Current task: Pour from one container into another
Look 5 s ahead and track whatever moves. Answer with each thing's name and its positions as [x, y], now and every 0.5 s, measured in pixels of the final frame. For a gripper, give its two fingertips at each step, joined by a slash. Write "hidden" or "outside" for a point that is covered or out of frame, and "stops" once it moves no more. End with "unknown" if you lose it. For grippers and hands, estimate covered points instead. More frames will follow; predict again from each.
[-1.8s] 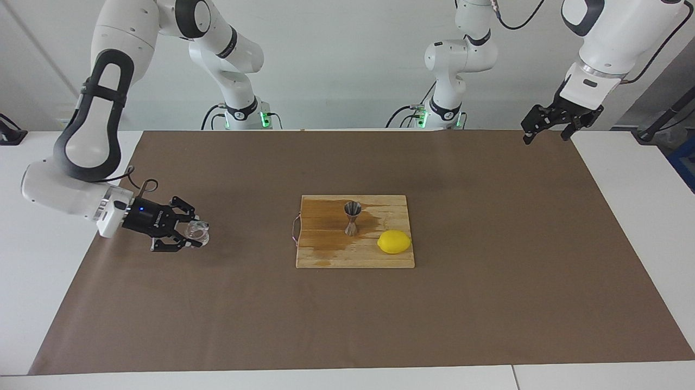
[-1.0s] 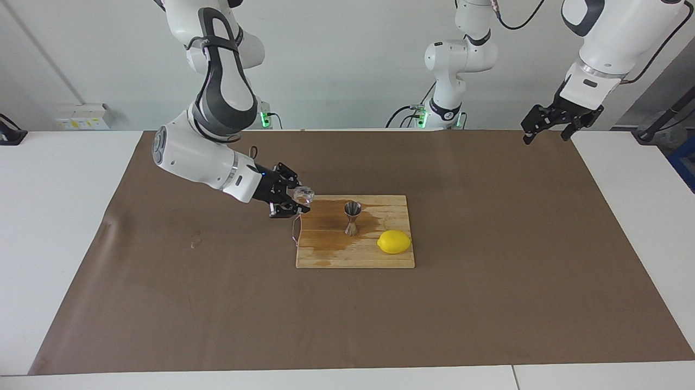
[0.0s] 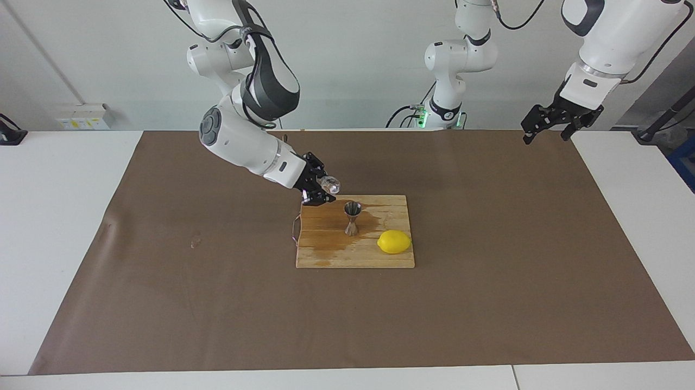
small clear glass: [329, 186] [333, 185] [339, 189] [340, 193] stops

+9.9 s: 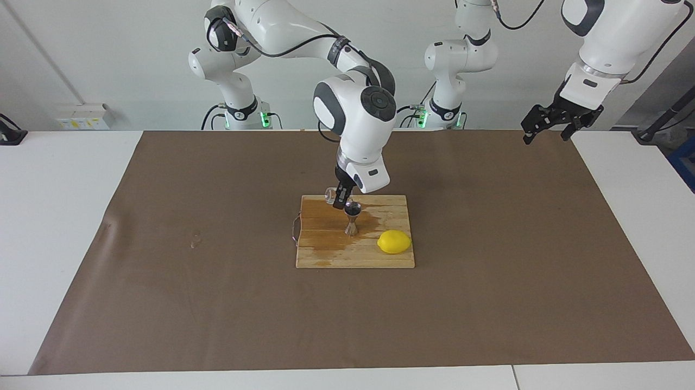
small clear glass: [338, 197] [337, 198] [336, 199] [339, 198] [333, 201] [299, 208] [236, 220] [195, 226] stops
robot's right gripper: [338, 207]/[343, 193] [336, 208]/[340, 195] [335, 210]/[340, 196] [339, 208]/[344, 195] [336, 211]/[342, 197] [293, 221]/[300, 204] [228, 236]/[234, 219] [192, 238]/[197, 222] [195, 240]/[199, 226] [198, 236]/[201, 222] [195, 241]/[201, 219]

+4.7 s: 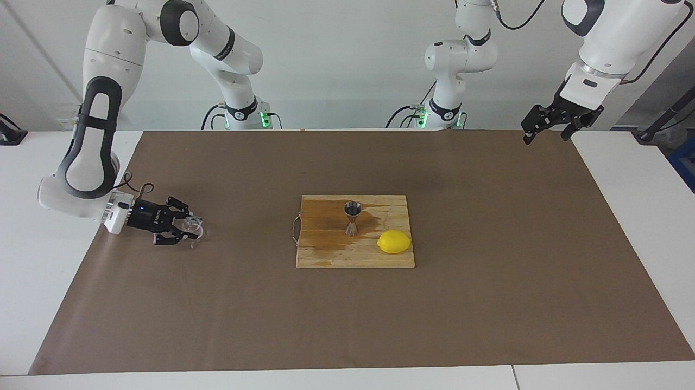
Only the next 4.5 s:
robot's right gripper: [198, 236]/[201, 222] [190, 244]/[197, 217] [163, 234]/[185, 204] [151, 217]/[187, 197] [135, 177]/[175, 174] [130, 127]/[170, 130] [131, 123]/[171, 125] [136, 128]/[176, 129] [132, 132]/[175, 134] [142, 136]/[185, 136]

